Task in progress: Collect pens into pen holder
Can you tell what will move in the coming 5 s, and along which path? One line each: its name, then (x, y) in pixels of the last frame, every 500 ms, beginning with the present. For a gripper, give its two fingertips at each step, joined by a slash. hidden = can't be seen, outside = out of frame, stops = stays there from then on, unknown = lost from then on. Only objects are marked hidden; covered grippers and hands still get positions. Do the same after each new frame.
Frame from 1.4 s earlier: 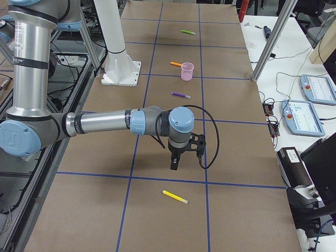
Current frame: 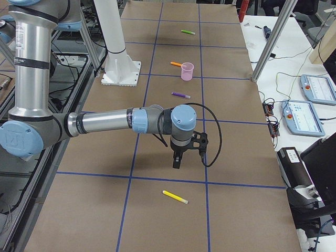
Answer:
robot's left gripper: outside outside/(196, 0) (198, 12)/(195, 15) (197, 21)/(195, 26) (196, 26)/(194, 31) (194, 29)/(192, 34) (194, 31)/(192, 35) stops
robot's right gripper: (179, 147)/(177, 165) (181, 145)/(179, 163) (183, 143)/(182, 161) (186, 140)/(185, 158) (184, 143)/(183, 161) (185, 143)/(183, 161) stops

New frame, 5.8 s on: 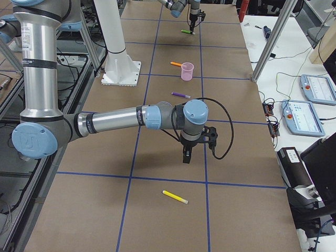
green pen: (188, 32) (188, 32) (188, 32) (188, 32) (188, 32) (188, 33) (187, 29) (191, 27) (197, 28) (200, 33) (200, 33)
robot's left gripper: (192, 33)/(191, 35) (192, 33)/(191, 35) (192, 33)/(191, 35) (192, 33)/(191, 35) (191, 33)/(190, 35) (191, 34)/(190, 35) (189, 32)/(189, 33) (193, 28)/(192, 29) (201, 28)/(201, 29) (203, 34)/(204, 35) (203, 36)/(203, 37)
robot's right gripper: (187, 143)/(185, 160) (187, 143)/(186, 160) (187, 143)/(186, 161) (187, 143)/(186, 160) (187, 143)/(186, 160) (187, 143)/(186, 160) (188, 143)/(187, 160) (185, 148)/(184, 165) (187, 174)/(187, 192) (188, 183)/(187, 201) (191, 186)/(189, 205)

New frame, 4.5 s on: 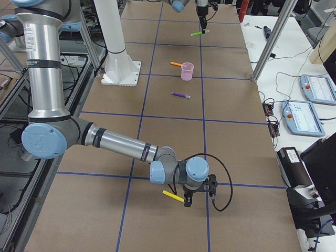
robot's right gripper: (188, 182)/(187, 201) (191, 186)/(188, 204) (190, 190)/(188, 208) (187, 191)/(184, 208) (184, 194)/(181, 209) (183, 198)/(181, 206) (183, 200)/(182, 204) (183, 198)/(182, 205) (182, 198)/(181, 205) stops

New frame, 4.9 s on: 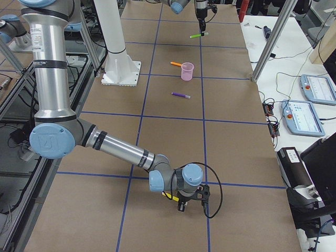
green pen: (199, 35) (199, 35) (199, 35) (199, 38) (199, 42) (198, 49) (196, 55) (194, 62) (189, 69) (188, 70) hidden
yellow pen: (174, 198) (175, 199) (175, 200) (182, 190) (196, 173) (200, 159) (203, 145) (205, 134) (205, 127) (203, 115) (201, 102)
robot's left gripper: (202, 36)/(203, 37) (202, 36)/(203, 37) (202, 36)/(203, 37) (202, 36)/(203, 37) (203, 42)/(204, 43) (204, 49)/(204, 50) (201, 55)/(202, 56) (198, 60)/(198, 61) (197, 59)/(197, 62) (194, 52)/(193, 57) (190, 51)/(188, 57)
robot's right gripper: (181, 199)/(180, 207) (181, 199)/(180, 207) (180, 201)/(180, 205) (188, 193)/(188, 196) (203, 173)/(203, 177) (210, 152)/(210, 156) (212, 138)/(212, 141) (212, 133)/(212, 136) (212, 126)/(212, 129) (211, 114)/(211, 117) (208, 101)/(208, 104)

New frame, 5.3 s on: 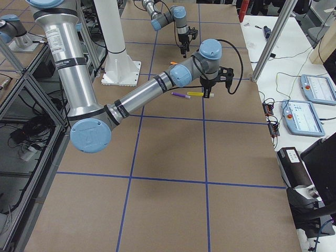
yellow pen: (200, 94) (199, 87) (198, 83) (197, 79) (197, 76) (197, 73) (197, 70) (198, 65) (199, 59) (197, 60) (193, 64)
orange pen: (178, 65) hidden hidden hidden hidden hidden hidden hidden (202, 33) stops
robot's left gripper: (188, 53)/(185, 59) (186, 57)/(183, 63) (184, 61)/(181, 67) (182, 64)/(180, 68) (180, 66)/(179, 68) (181, 65)/(180, 66) (193, 51)/(193, 52) (201, 38)/(201, 39) (204, 34)/(204, 35) stops
robot's right gripper: (207, 94)/(207, 96) (206, 86)/(205, 89) (204, 81)/(204, 83) (203, 79)/(203, 81) (203, 78)/(202, 81) (203, 77)/(202, 80) (203, 68)/(203, 71) (202, 58)/(202, 60) (203, 55)/(203, 57) (202, 57)/(202, 59) (197, 59)/(197, 60)

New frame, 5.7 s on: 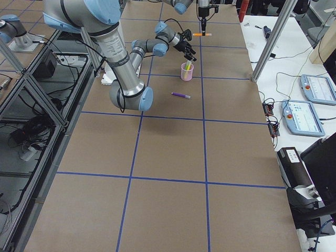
robot's left gripper: (204, 36)/(204, 37) (206, 35)/(206, 36) (210, 36)/(210, 37) (202, 48)/(203, 49) (197, 52)/(198, 52) (197, 56)/(197, 58) (196, 59)/(196, 60) (195, 61)/(195, 62) (193, 62)/(193, 64) (192, 57)/(192, 63) (197, 45)/(197, 51)
robot's right gripper: (195, 55)/(196, 61) (198, 56)/(199, 65) (200, 70)/(200, 80) (198, 78)/(198, 87) (197, 81)/(196, 90) stops

